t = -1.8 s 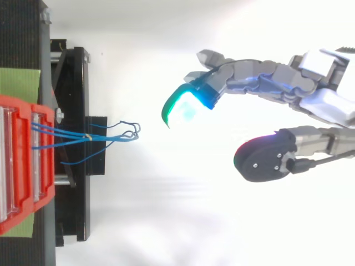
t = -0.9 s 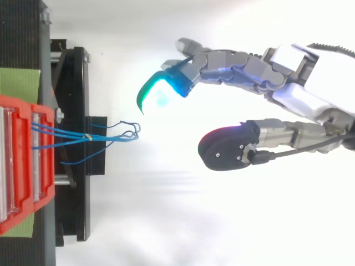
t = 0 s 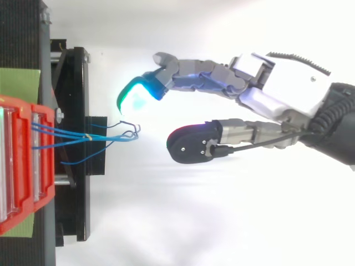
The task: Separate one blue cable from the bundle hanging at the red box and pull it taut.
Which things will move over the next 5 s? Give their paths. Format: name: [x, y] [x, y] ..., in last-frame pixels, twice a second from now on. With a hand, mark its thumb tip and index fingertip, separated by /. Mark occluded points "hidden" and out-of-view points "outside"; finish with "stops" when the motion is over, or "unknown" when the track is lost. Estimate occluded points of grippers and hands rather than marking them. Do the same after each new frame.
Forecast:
blue cable: [95, 139] [95, 139] [95, 139] [95, 139] [97, 139] [103, 141] [109, 142] [112, 146] [117, 156] [121, 161] [123, 163]
blue cable: [107, 139] [107, 139] [107, 139] [107, 139] [108, 142] [109, 148] [109, 149] [107, 152] [105, 159] [104, 162] [103, 163]
blue cable: [103, 138] [103, 138] [103, 138] [103, 138] [104, 141] [106, 146] [107, 147] [105, 150] [103, 156] stops
five-fingered robot hand: [167, 141]/[125, 115] [157, 142]/[115, 111] [133, 145]/[100, 124] [116, 150]/[90, 137] [111, 166]/[89, 153] [111, 177]/[95, 165] [109, 165]/[101, 169] [104, 163]/[104, 168] [108, 170]/[113, 169] [111, 178]/[117, 169] [114, 188]/[118, 170]

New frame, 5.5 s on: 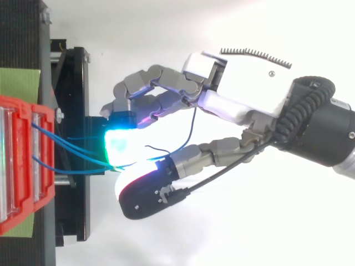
blue cable: [102, 155] [101, 159] [102, 158] [102, 158] [102, 158] [102, 158] [101, 158] [100, 158] [100, 160] stops
five-fingered robot hand: [117, 198]/[119, 170] [120, 202]/[122, 172] [115, 195]/[122, 172] [113, 190]/[123, 172] [111, 187]/[124, 173] [110, 184]/[125, 173] [110, 182]/[123, 173] [112, 181]/[117, 174] [112, 187]/[117, 177] [114, 195]/[118, 177] [113, 195]/[118, 176]

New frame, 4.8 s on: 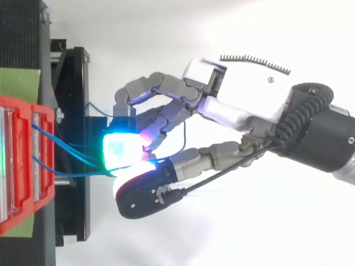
blue cable: [120, 168] [121, 165] [122, 164] [123, 165] [125, 166] [125, 167] [120, 163] [119, 160] stops
blue cable: [99, 167] [98, 168] [99, 167] [99, 167] [99, 167] [99, 167] [106, 162] stops
blue cable: [100, 161] [99, 163] [100, 162] [100, 162] [100, 162] [100, 162] [106, 154] stops
five-fingered robot hand: [114, 197]/[118, 176] [112, 193]/[118, 176] [112, 186]/[118, 176] [111, 184]/[119, 176] [109, 183]/[121, 177] [112, 184]/[124, 177] [139, 175]/[137, 170] [140, 170]/[132, 169] [139, 170]/[129, 169] stops

